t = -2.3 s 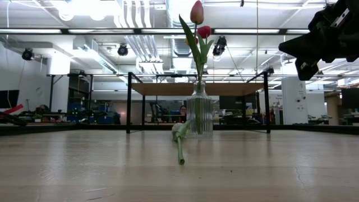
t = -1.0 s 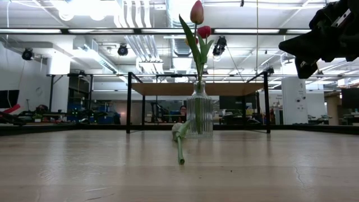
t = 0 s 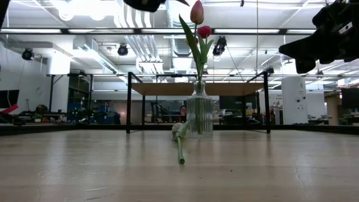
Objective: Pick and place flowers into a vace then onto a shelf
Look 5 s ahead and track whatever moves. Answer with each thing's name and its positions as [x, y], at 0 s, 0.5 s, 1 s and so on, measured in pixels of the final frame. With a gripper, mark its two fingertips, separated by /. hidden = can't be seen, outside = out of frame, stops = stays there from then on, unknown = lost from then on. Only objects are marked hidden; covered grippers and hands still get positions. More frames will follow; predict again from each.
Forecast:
white tulip: [179, 140] [179, 140] [179, 140] [179, 140] [179, 140] [179, 140] [173, 140] [166, 141] [174, 66] [224, 15] [217, 4]
robot's left gripper: [184, 4]/outside [163, 72]/[198, 50] [166, 118]/[201, 97] [166, 125]/[198, 107] [168, 143]/[202, 128] [165, 146]/[194, 135] [169, 146]/[175, 145] [174, 133]/[174, 133] [184, 79]/[185, 78] outside outside

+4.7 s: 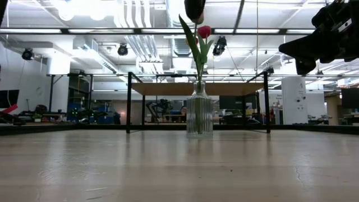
white tulip: [242, 3] [204, 4] [167, 4] [159, 10] [173, 17] [180, 21] [180, 22] [183, 15] [184, 25] [187, 34] [191, 49]
robot's left gripper: outside outside outside outside [171, 3]/[171, 3] [177, 10]/[177, 9] [177, 12]/[177, 12] [178, 6]/[178, 5] [182, 15]/[182, 15] [183, 19]/[183, 19] [189, 35]/[189, 35]

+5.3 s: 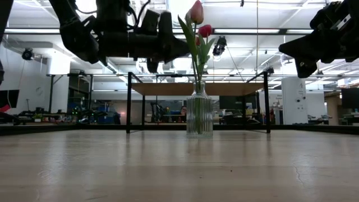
white tulip: [194, 59] [194, 65] [195, 70] stops
robot's left gripper: [191, 46]/[191, 46] [192, 57]/[193, 57] [188, 55]/[193, 47] [166, 47]/[170, 36] [142, 24]/[141, 12] [121, 25]/[117, 14] [99, 29]/[99, 28] [95, 22]/[95, 22] stops
robot's right gripper: [279, 49]/[279, 49] [279, 49]/[279, 49] [279, 49]/[279, 49] [279, 49]/[279, 49] [276, 42]/[275, 42] [271, 39]/[269, 50] [243, 39]/[244, 52] [208, 73]/[216, 80] [189, 84]/[206, 89] [183, 97]/[203, 100] [181, 103]/[200, 106]

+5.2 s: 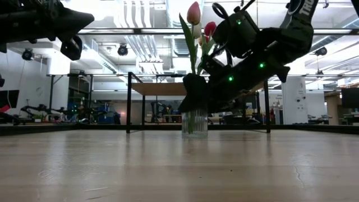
white tulip: [195, 72] [196, 71] [191, 33] [205, 24] [221, 42] [225, 47] stops
ribbed glass vase: [195, 111] [195, 111] [186, 73] [203, 53] [219, 65] [223, 69] stops
pink tulip: [192, 62] [194, 62] [190, 25] [202, 19] [217, 34] [221, 38] stops
red tulip: [200, 71] [201, 71] [196, 34] [209, 22] [224, 37] [228, 41] stops
yellow-red tulip: [197, 79] [198, 79] [193, 41] [208, 27] [224, 42] [228, 46] stops
robot's right gripper: [180, 109]/[199, 111] [181, 108]/[195, 110] [173, 73]/[186, 78] [191, 45]/[203, 48] [209, 65]/[222, 65] [212, 69]/[225, 70] [210, 68]/[227, 69] [219, 47]/[235, 49] [223, 22]/[227, 35] [266, 8]/[266, 8] [295, 20]/[294, 21]

